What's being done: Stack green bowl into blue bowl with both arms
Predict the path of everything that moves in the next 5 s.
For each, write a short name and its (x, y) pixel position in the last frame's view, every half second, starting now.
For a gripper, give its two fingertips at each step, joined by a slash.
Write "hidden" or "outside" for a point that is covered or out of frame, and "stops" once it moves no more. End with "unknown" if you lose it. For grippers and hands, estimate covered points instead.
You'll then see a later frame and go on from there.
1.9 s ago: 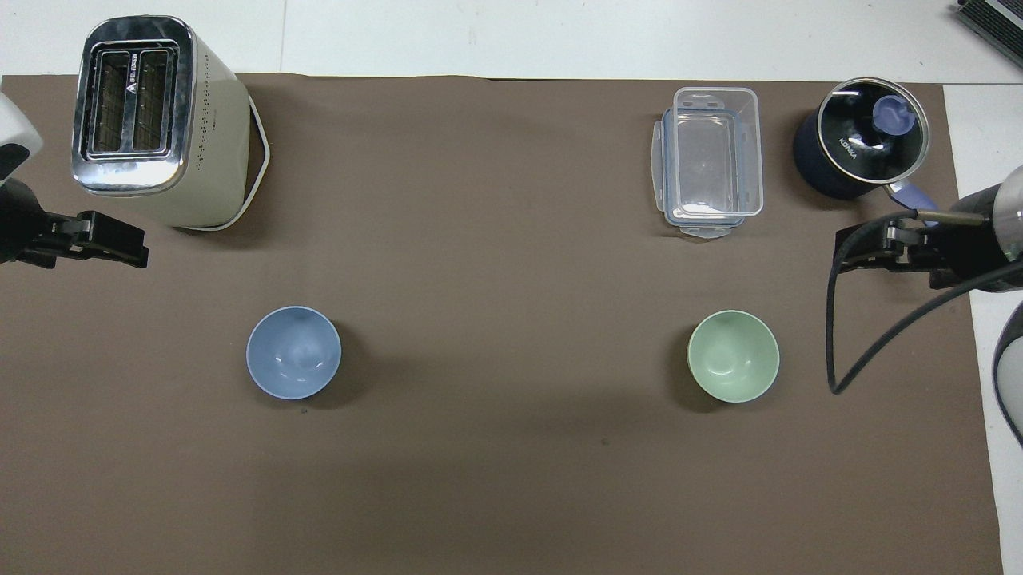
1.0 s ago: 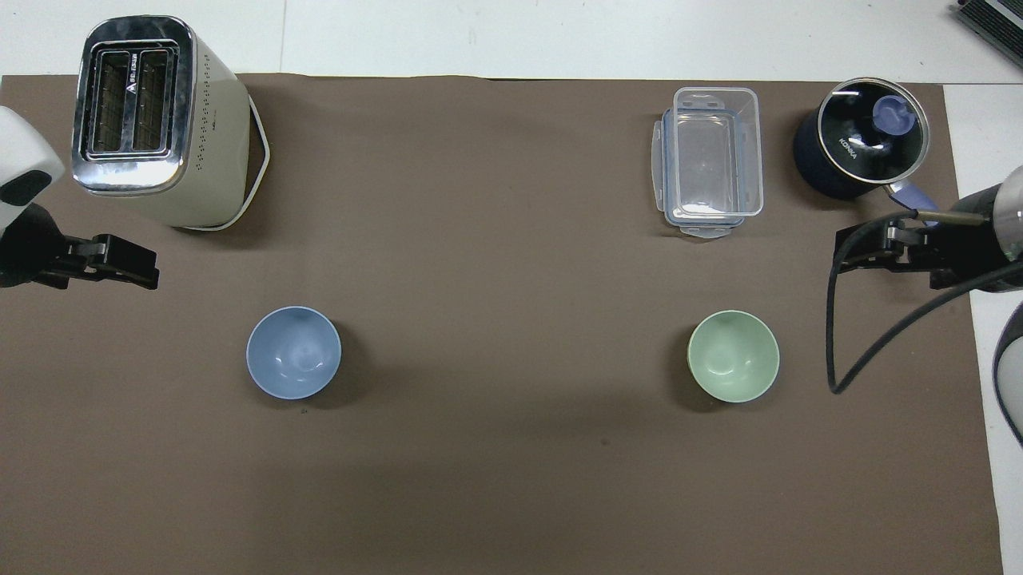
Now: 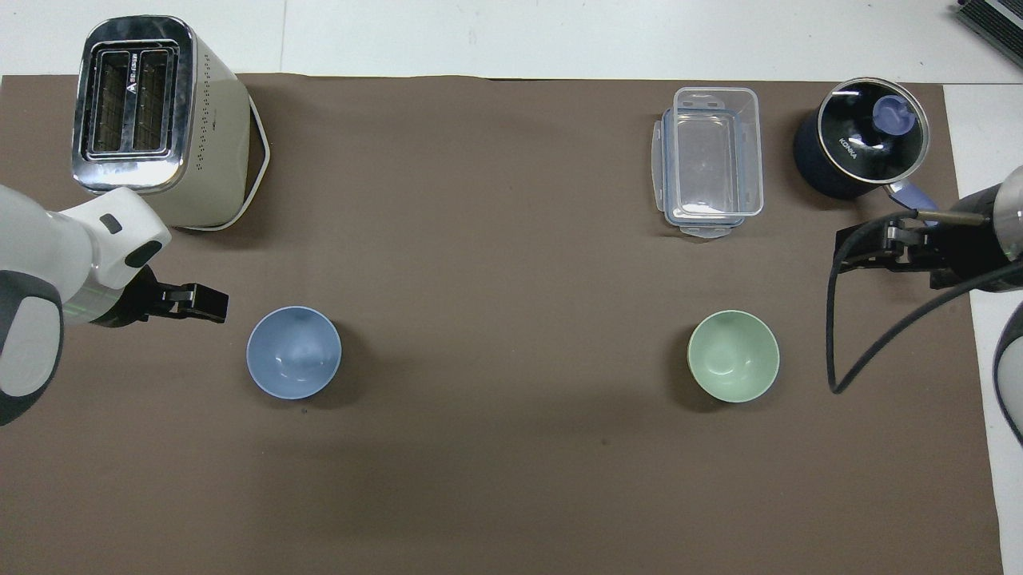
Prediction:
blue bowl: (292, 351) (292, 351) (292, 351) (307, 351) (327, 359) (322, 350) (313, 328) (340, 330) (422, 356) (482, 392) (490, 405)
robot's left gripper: (216, 311)/(144, 311) (258, 329)/(194, 330) (296, 350)/(238, 352) (306, 360)/(257, 362) (298, 363)/(293, 363) (287, 352)/(284, 352) (276, 331)/(273, 331) (290, 328)/(286, 328) (390, 356)/(387, 356) (447, 393)/(444, 393) (463, 403)/(439, 405)

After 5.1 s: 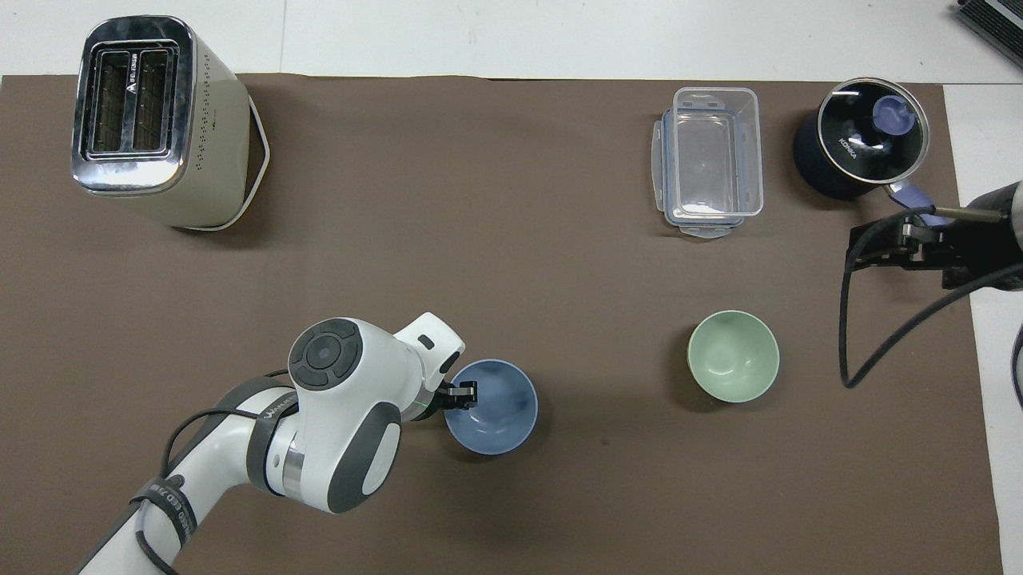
robot's left gripper: (464, 400)/(435, 403) (425, 339)/(368, 352) (329, 283)/(263, 293) (230, 255)/(156, 263) (214, 257)/(139, 267) (162, 269)/(83, 274) (119, 258)/(31, 262) (121, 258)/(33, 262) (113, 258)/(25, 264) stops
robot's right gripper: (947, 274)/(853, 258) (947, 274)/(853, 258) (947, 274)/(853, 258) (947, 274)/(853, 258) (947, 274)/(853, 258) (947, 274)/(853, 258) (949, 274)/(855, 258) (988, 286)/(898, 263) (892, 331)/(820, 316) (839, 362)/(775, 350) (815, 363)/(757, 353)

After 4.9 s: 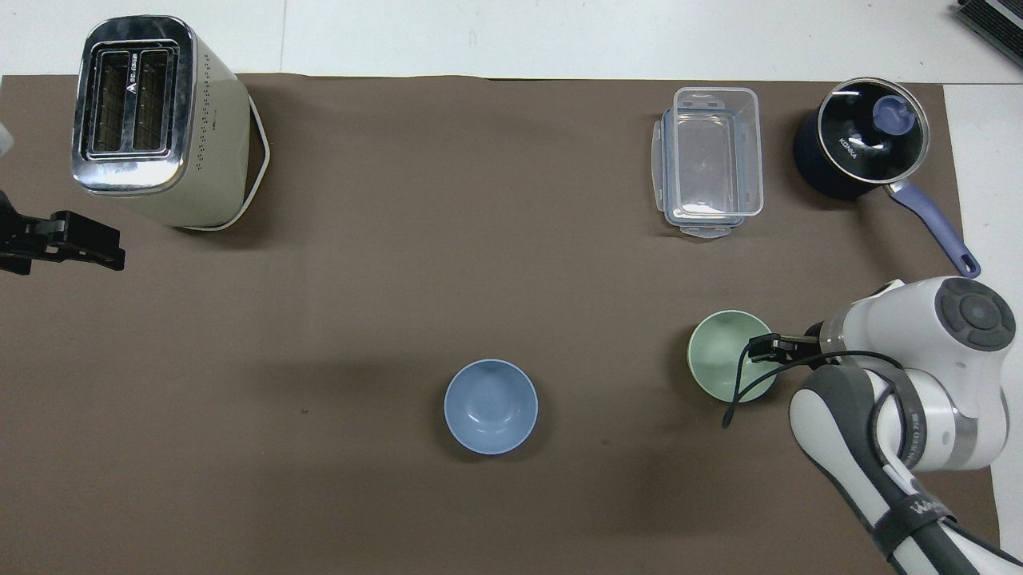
green bowl: (734, 355) (734, 355) (734, 355) (706, 350) (642, 348) (579, 364) (528, 392) (503, 401) (495, 406) stops
robot's right gripper: (818, 364)/(759, 354) (800, 363)/(744, 354) (775, 361)/(758, 358) (757, 359)/(754, 358) (684, 356)/(680, 356) (610, 374)/(606, 373) (564, 398)/(560, 398) (551, 395)/(548, 395) (542, 406)/(538, 406) stops

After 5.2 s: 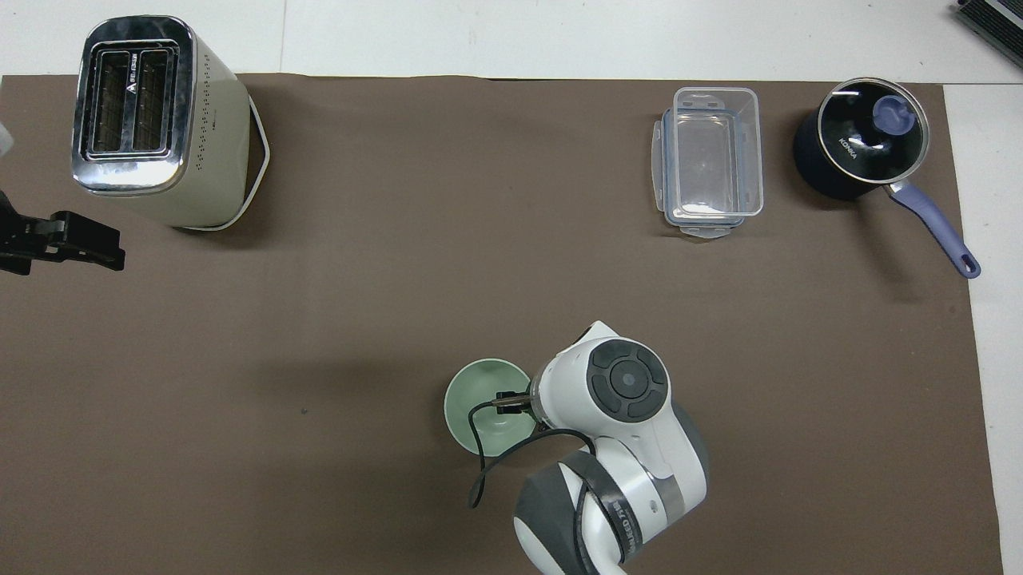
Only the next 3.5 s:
robot's right gripper: (540, 403)/(528, 404) (550, 387)/(524, 386) (673, 345)/(622, 338) (863, 289)/(785, 274) (971, 262)/(879, 244) (969, 251)/(876, 235) (964, 263)/(871, 247) (959, 265)/(867, 250)

